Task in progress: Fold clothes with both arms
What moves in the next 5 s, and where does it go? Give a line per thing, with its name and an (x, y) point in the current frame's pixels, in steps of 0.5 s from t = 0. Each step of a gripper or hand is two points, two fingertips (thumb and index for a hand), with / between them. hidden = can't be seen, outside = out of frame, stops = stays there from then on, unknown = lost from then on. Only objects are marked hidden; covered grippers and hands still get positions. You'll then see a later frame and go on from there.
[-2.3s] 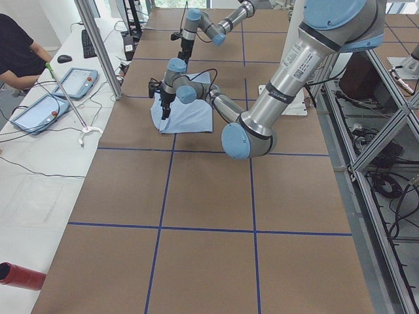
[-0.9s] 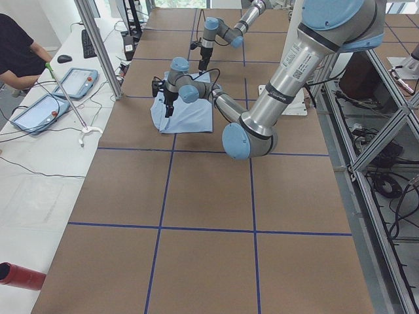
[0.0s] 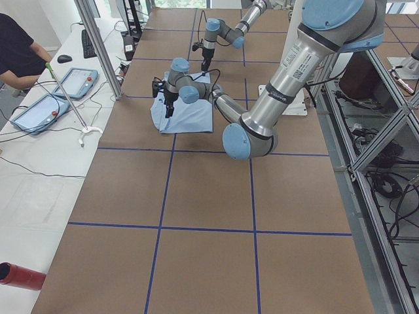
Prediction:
light blue cloth: (184, 105) (192, 97) (201, 90) (220, 83) (232, 81) stops
robot's left gripper: (167, 118)/(166, 105) (167, 117)/(166, 105) (168, 117)/(167, 105) (168, 116)/(167, 104) (170, 114)/(170, 101) (183, 107)/(183, 95) (214, 104)/(210, 91) (227, 108)/(220, 97) (230, 112)/(223, 102) (234, 113)/(227, 104) (230, 114)/(225, 106)
robot's right gripper: (204, 77)/(206, 74) (207, 72)/(207, 72) (225, 63)/(225, 63) (258, 64)/(258, 64) (272, 66)/(271, 64) (254, 60)/(255, 56) (231, 49)/(234, 48) (221, 45)/(224, 45) stops

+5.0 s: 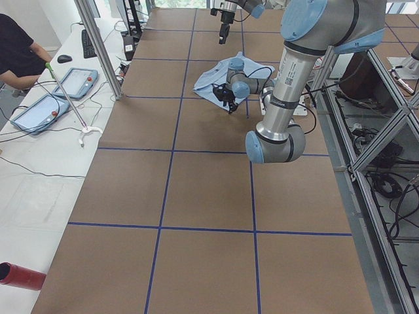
light blue cloth: (232, 80) (231, 81) (230, 81) (226, 83) (218, 88) (210, 92) (203, 95) (198, 95) (195, 96) stops
robot's left gripper: (230, 114)/(225, 106) (227, 111)/(226, 110) (226, 110)/(226, 110) (212, 110)/(212, 110) (189, 114)/(189, 113) (171, 109)/(171, 108) (156, 106)/(156, 106) (151, 105)/(151, 104) (150, 105)/(150, 102) (148, 106)/(150, 94) (159, 107)/(161, 94)
robot's right gripper: (221, 46)/(223, 45) (221, 46)/(223, 45) (220, 47)/(223, 46) (220, 47)/(222, 47) (219, 47)/(222, 47) (218, 49)/(221, 48) (219, 49)/(221, 49) (219, 50)/(221, 49) (217, 53)/(220, 52) (217, 61)/(219, 57) (220, 75)/(219, 68)

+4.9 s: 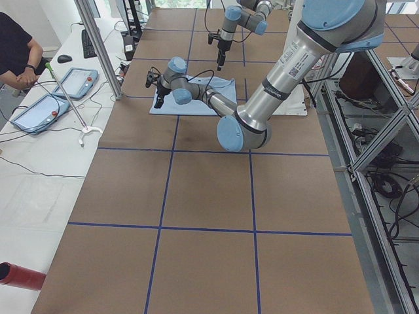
robot's left gripper: (155, 107)/(158, 95) (164, 106)/(166, 93) (166, 107)/(168, 93) (167, 107)/(169, 94) (167, 107)/(169, 94) (167, 107)/(170, 94) (168, 107)/(171, 94) (170, 107)/(172, 94) (170, 108)/(172, 95) (170, 108)/(172, 95) (175, 106)/(177, 93)
robot's right gripper: (219, 71)/(219, 64) (224, 84)/(220, 75) (228, 88)/(222, 79) (228, 88)/(223, 82) (228, 88)/(225, 84) (228, 87)/(226, 84) (227, 85)/(227, 85) (223, 81)/(223, 81) (226, 76)/(226, 76) (227, 74)/(227, 74) (220, 71)/(217, 65)

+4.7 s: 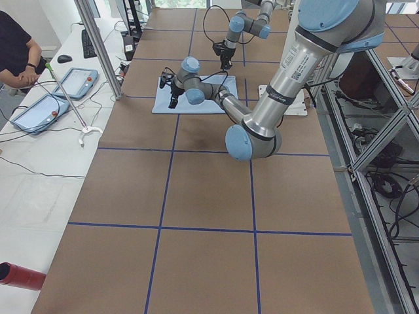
hand on the left: (27, 78)/(32, 82) (24, 78)/(29, 81) (20, 78)/(26, 81) (6, 84)/(11, 86) (6, 86)/(11, 89) (9, 88)/(13, 92) (11, 90)/(16, 94) (7, 93)/(11, 98) stops
hand on the right: (20, 76)/(23, 82) (16, 76)/(19, 82) (12, 75)/(16, 81) (2, 80)/(4, 87) outside outside outside outside outside outside outside
robot's left gripper: (170, 108)/(172, 95) (185, 105)/(185, 91) (214, 107)/(212, 93) (233, 110)/(227, 98) (241, 113)/(235, 102) (241, 115)/(235, 105) (241, 114)/(236, 106) (240, 114)/(236, 107) (239, 111)/(238, 109) (240, 106)/(239, 105) (240, 103)/(240, 102)
robot's right gripper: (224, 73)/(222, 70) (219, 70)/(216, 62) (220, 67)/(218, 60) (222, 66)/(221, 59) (222, 66)/(221, 59) (222, 66)/(221, 59) (222, 66)/(221, 59) (222, 66)/(221, 59) (222, 66)/(221, 59) (226, 71)/(229, 64) (232, 80)/(238, 74)

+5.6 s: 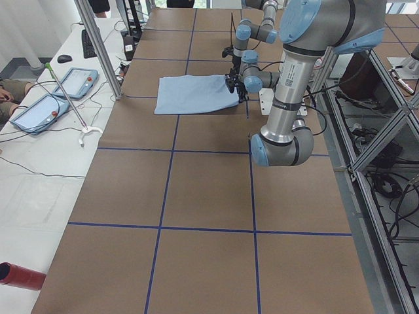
light blue cloth: (197, 94) (197, 94) (197, 94) (197, 94) (198, 94) (198, 94) (201, 95) (206, 97) (210, 98) (208, 99) (204, 99)
hand on the left: (9, 94)/(13, 99) (8, 96)/(13, 101) (8, 99)/(13, 103) (20, 75)/(23, 80) (45, 37)/(46, 43) (60, 50)/(63, 56) (67, 57)/(71, 62) (67, 57)/(71, 62) (68, 57)/(72, 63) (67, 55)/(71, 61) (65, 52)/(69, 57)
hand on the right: outside outside outside (66, 12)/(72, 14) (72, 25)/(83, 26) (80, 30)/(89, 32) (84, 31)/(91, 34) stops
robot's left gripper: (240, 103)/(240, 102) (240, 103)/(240, 102) (240, 103)/(240, 102) (240, 103)/(240, 102) (240, 102)/(240, 102) (240, 102)/(240, 101) (242, 98)/(242, 98) (254, 91)/(253, 91) (254, 94)/(254, 94) (238, 94)/(238, 94) (218, 96)/(218, 96)
robot's right gripper: (233, 83)/(239, 76) (233, 83)/(239, 76) (233, 84)/(239, 77) (233, 84)/(239, 77) (235, 84)/(237, 82) (235, 83)/(235, 83) (235, 80)/(236, 80) (244, 76)/(245, 76) (248, 76)/(248, 76) (228, 75)/(229, 75) (208, 74)/(209, 74)

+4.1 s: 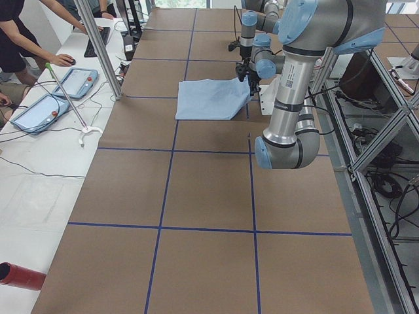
light blue cloth: (211, 99) (207, 99) (203, 99) (199, 99) (196, 100) stops
hand on the left: (68, 58)/(73, 63) (66, 55)/(71, 60) (64, 52)/(69, 56) (63, 49)/(67, 54) (65, 50)/(69, 55) stops
hand on the right: (84, 31)/(92, 33) (84, 31)/(91, 33) (84, 31)/(91, 33) (83, 32)/(91, 34) (79, 36)/(88, 38) stops
robot's left gripper: (251, 96)/(251, 95) (232, 94)/(232, 94) (211, 97)/(211, 97) (183, 105)/(183, 104) (171, 111)/(170, 104) (168, 111)/(168, 98) (166, 114)/(168, 101) (167, 115)/(168, 102) (167, 114)/(168, 101) (168, 115)/(170, 101) (145, 144)/(153, 129)
robot's right gripper: (244, 78)/(244, 77) (222, 75)/(222, 75) (204, 75)/(205, 74) (192, 81)/(192, 81) (177, 78)/(182, 75) (174, 74)/(182, 69) (187, 84)/(192, 76) (189, 86)/(193, 77) (182, 79)/(186, 70) (175, 69)/(179, 60) (175, 39)/(176, 32)

